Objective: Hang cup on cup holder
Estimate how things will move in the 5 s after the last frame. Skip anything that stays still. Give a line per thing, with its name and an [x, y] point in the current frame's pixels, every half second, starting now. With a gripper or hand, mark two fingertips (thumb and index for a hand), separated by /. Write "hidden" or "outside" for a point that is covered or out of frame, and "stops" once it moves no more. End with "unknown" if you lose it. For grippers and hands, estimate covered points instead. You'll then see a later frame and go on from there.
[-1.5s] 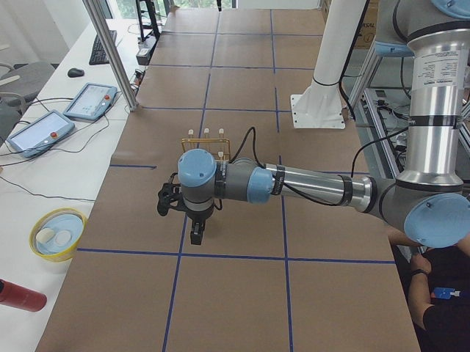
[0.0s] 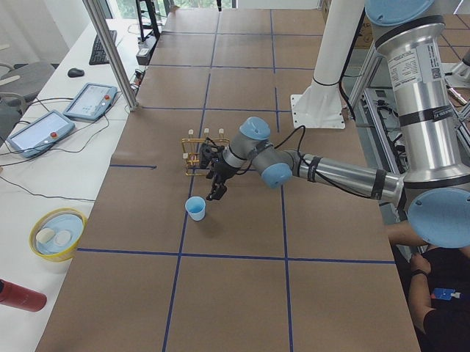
human hand with wristband on the left: [419, 254]/[412, 254] [419, 254]/[412, 254] [419, 255]/[410, 255] [418, 256]/[408, 256] [412, 254]/[403, 253] [404, 249]/[397, 247] [407, 252]/[400, 250] [414, 258]/[406, 256] stops
human hand on the right: outside outside outside [410, 275]/[405, 269] [407, 271]/[400, 265] [402, 265]/[394, 258] [402, 259]/[395, 252] [405, 254]/[398, 247] stops
robot's left gripper: [208, 199]/[208, 180] [211, 206]/[209, 186] [214, 209]/[210, 190] [212, 212]/[207, 194] [204, 217]/[199, 199] [202, 217]/[197, 199] [202, 219]/[197, 202] [202, 225]/[197, 208] [201, 225]/[196, 208] [197, 225]/[191, 207] [194, 225]/[189, 209]

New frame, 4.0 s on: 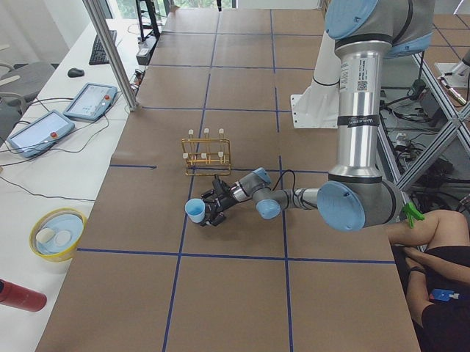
light blue cup: [195, 210] [194, 211] [193, 211] [190, 205] [185, 193] [186, 177] [193, 158] [197, 147] [202, 138] [207, 135] [215, 137]
robot's left gripper: [201, 225]/[196, 208] [197, 225]/[191, 207] [194, 225]/[189, 209] [188, 222]/[183, 210] [182, 211]/[178, 196] [185, 188]/[183, 171] [191, 160]/[187, 145] [196, 143]/[188, 135] [200, 132]/[190, 131] [205, 126]/[195, 130] [213, 129]/[204, 136]

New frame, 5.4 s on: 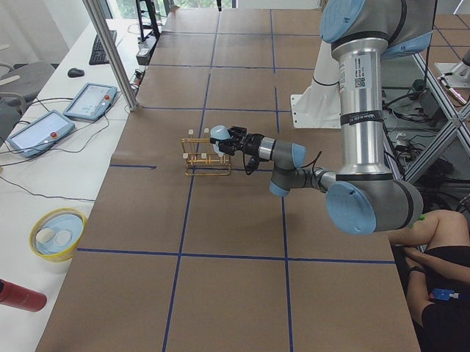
light blue cup: [220, 139] [218, 140] [217, 142] [215, 142] [217, 148] [218, 154] [220, 159] [222, 163] hidden hidden hidden
robot's left gripper: [217, 131]/[210, 140] [214, 131]/[209, 141] [212, 133]/[208, 143] [211, 133]/[207, 143] [211, 138]/[207, 148] [212, 136]/[207, 149] [214, 132]/[208, 146] [219, 126]/[211, 135] [214, 129]/[205, 127] [200, 143]/[190, 129] [186, 170]/[175, 149]

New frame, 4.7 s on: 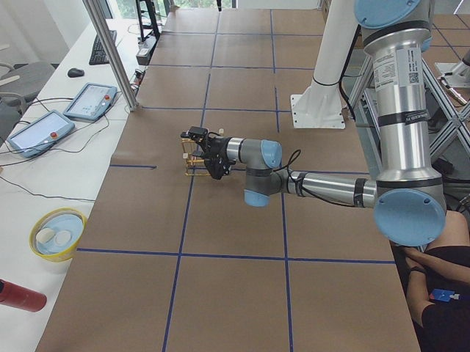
robot's left gripper: [193, 153]/[182, 136] [187, 183]/[176, 160] [192, 211]/[181, 186] [194, 235]/[189, 209] [203, 267]/[204, 240] [219, 268]/[217, 241] [220, 265]/[222, 237] [215, 252]/[220, 225] stops

